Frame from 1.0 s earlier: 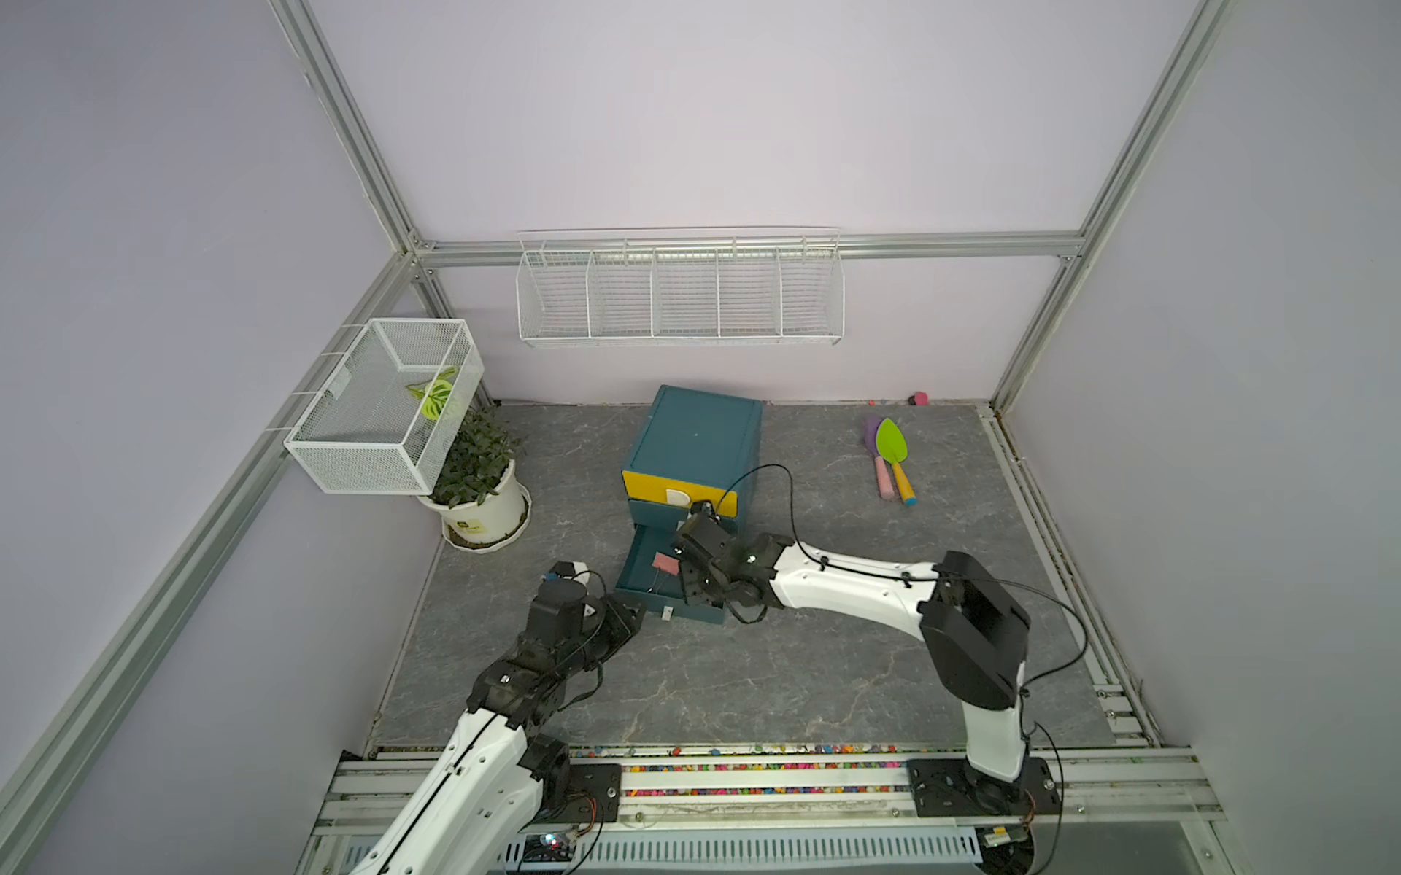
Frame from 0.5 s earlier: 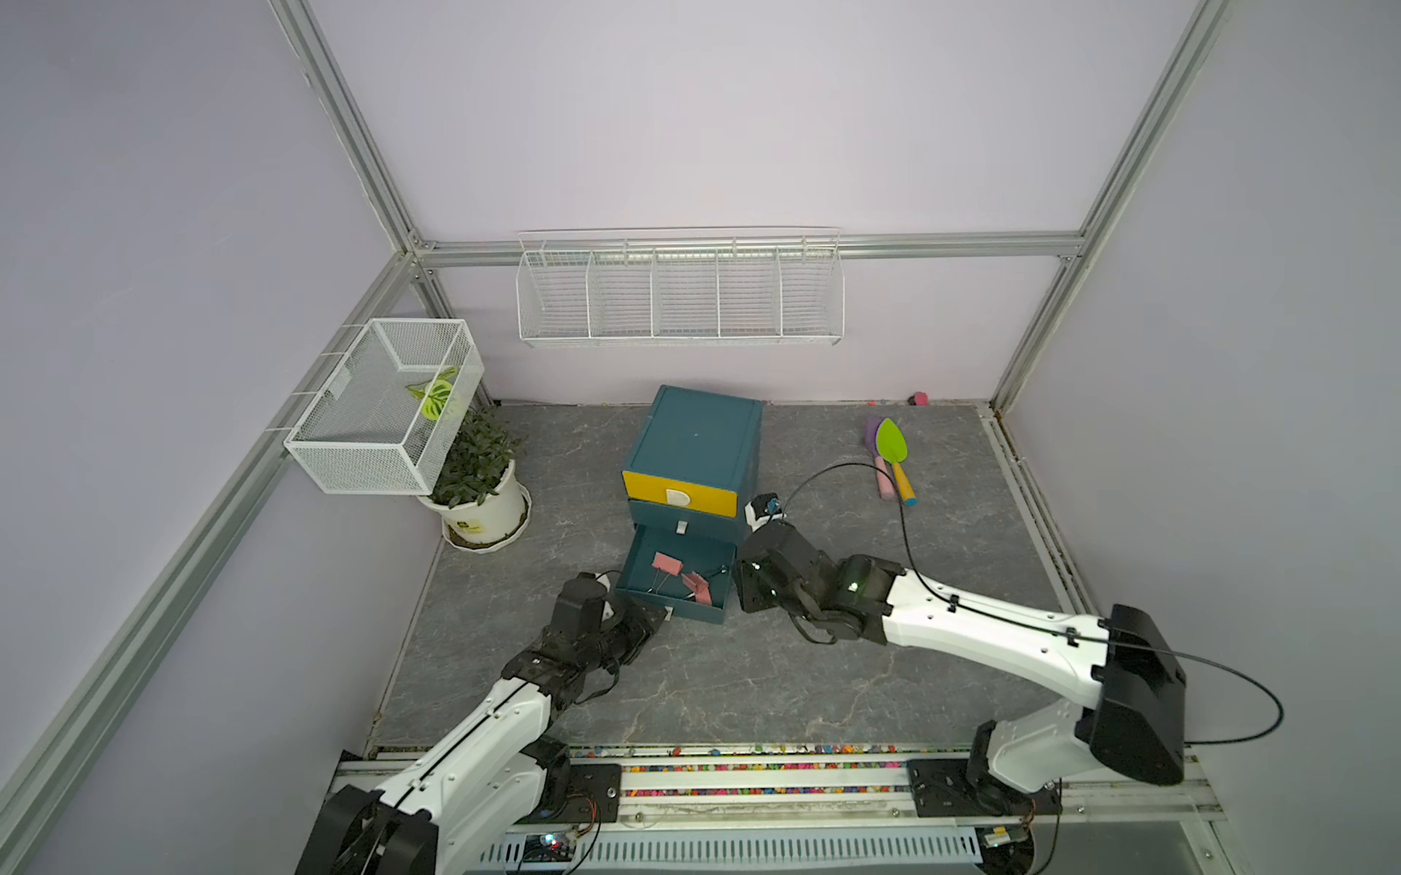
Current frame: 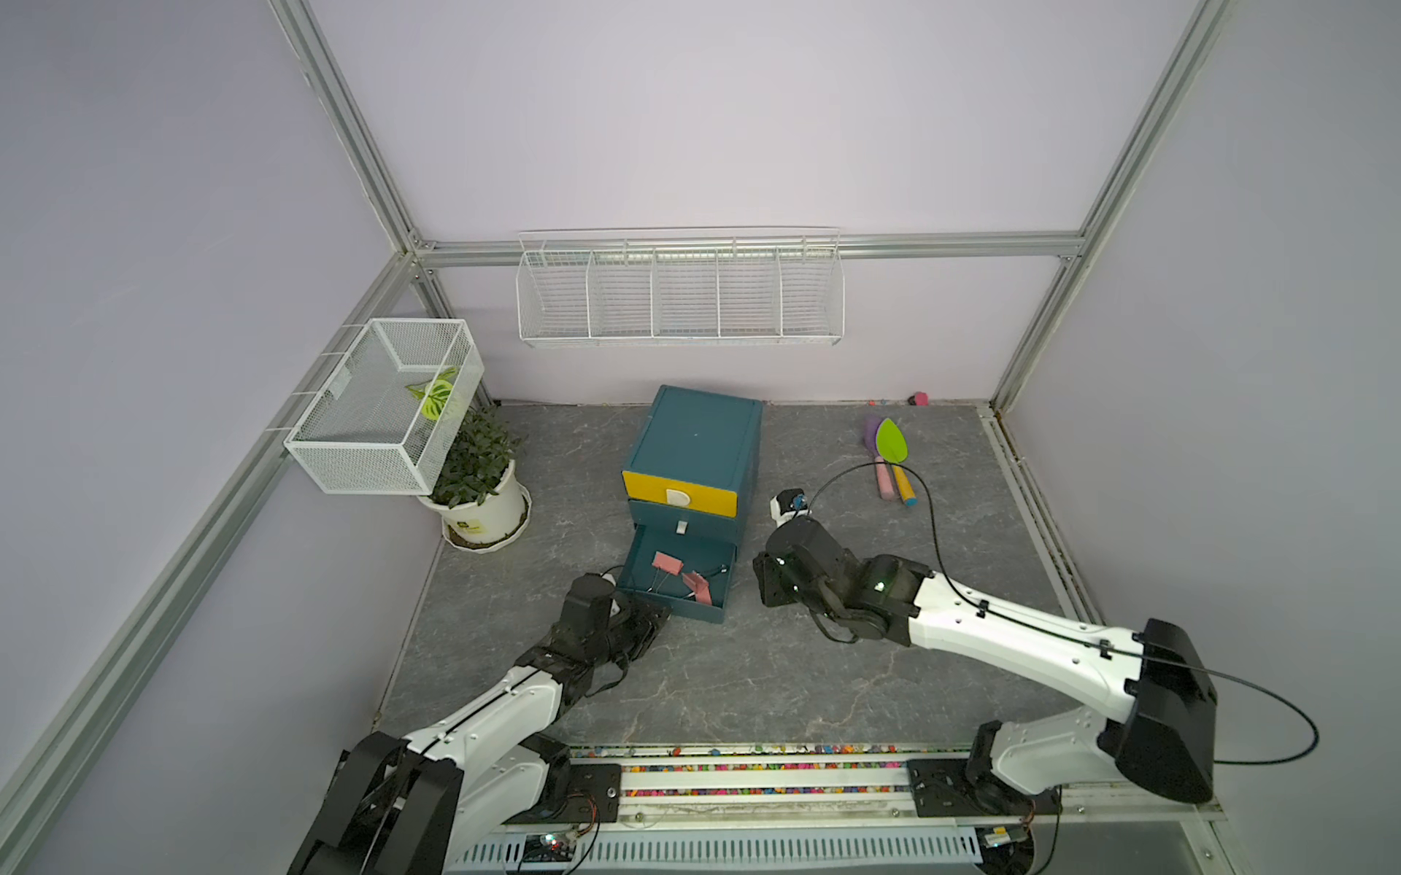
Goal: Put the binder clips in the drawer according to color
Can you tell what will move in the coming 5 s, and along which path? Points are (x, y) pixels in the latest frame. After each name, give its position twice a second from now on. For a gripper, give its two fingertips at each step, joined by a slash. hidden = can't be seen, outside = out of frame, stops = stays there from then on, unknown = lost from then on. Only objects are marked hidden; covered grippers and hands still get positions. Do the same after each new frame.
teal bottom drawer: (676, 573) (680, 563) (686, 539) (690, 527) stops
pink binder clip: (665, 562) (669, 553) (676, 536) hidden hidden hidden hidden hidden hidden hidden hidden
pink binder clip: (696, 586) (700, 574) (705, 551) hidden hidden hidden hidden hidden hidden hidden hidden
robot's left gripper: (663, 621)/(670, 609) (667, 607)/(667, 605) (674, 573)/(675, 572) (680, 554)/(681, 552) (682, 548)/(683, 547) (637, 557)/(662, 520) (523, 546)/(574, 508) (516, 524)/(572, 506) stops
robot's right gripper: (754, 564)/(778, 560) (764, 566)/(788, 562) (785, 568)/(808, 566) (796, 572)/(820, 570) (801, 570)/(828, 569) (868, 532)/(927, 546) (925, 523)/(985, 539) (921, 520)/(977, 527) stops

